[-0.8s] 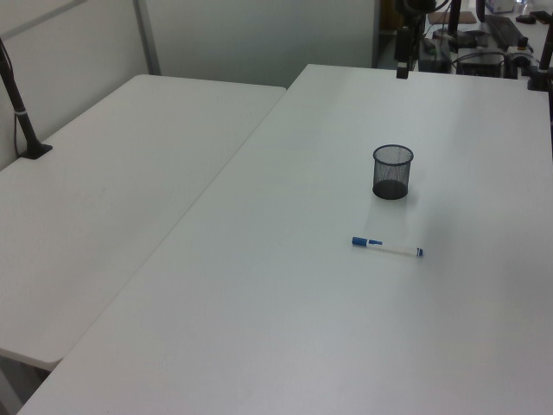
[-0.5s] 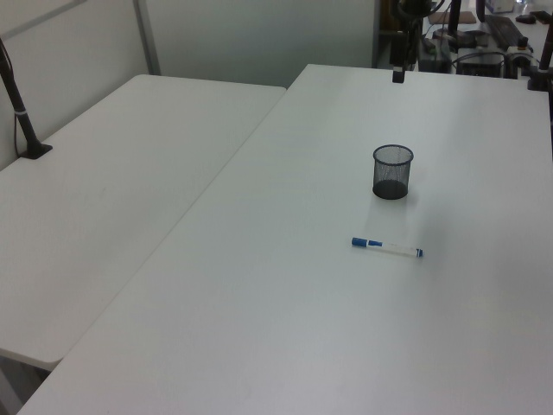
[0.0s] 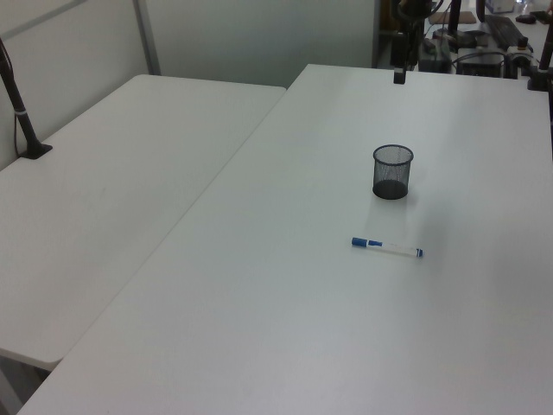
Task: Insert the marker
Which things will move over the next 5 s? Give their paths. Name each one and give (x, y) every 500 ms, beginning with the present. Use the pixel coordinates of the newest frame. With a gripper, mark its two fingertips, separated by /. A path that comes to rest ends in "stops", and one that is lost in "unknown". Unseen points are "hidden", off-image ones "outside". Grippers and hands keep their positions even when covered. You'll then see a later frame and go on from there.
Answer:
white marker with blue cap: (387, 247) (387, 247) (387, 247) (387, 247) (387, 247) (383, 242) (360, 163) (371, 129) (379, 126) (382, 148) (386, 165)
gripper: (412, 67)/(400, 85) (405, 124)/(398, 145) (390, 172)/(382, 195) (379, 213)/(370, 232) (369, 237)/(361, 251) (361, 238)/(358, 242) (338, 155)/(334, 158) (361, 100)/(357, 103) (362, 115)/(359, 119) (360, 126)/(356, 130) (364, 127)/(354, 139)

